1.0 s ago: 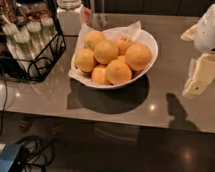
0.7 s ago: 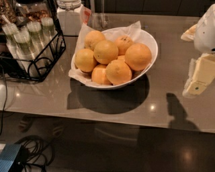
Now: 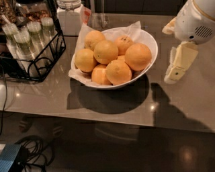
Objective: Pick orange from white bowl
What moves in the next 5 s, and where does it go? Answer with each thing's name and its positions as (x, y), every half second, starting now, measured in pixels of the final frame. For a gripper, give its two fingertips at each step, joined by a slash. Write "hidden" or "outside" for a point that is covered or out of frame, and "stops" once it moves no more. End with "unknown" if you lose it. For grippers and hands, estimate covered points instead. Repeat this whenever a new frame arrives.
cream robot gripper: (168, 81)/(163, 31) (155, 74)/(153, 27) (139, 61)/(138, 20) (136, 61)/(136, 23) (139, 66)/(143, 28) (140, 73)/(146, 37) (138, 71)/(143, 41) (136, 67)/(141, 44) (135, 66)/(140, 46) (134, 67)/(138, 46) (133, 68)/(138, 47)

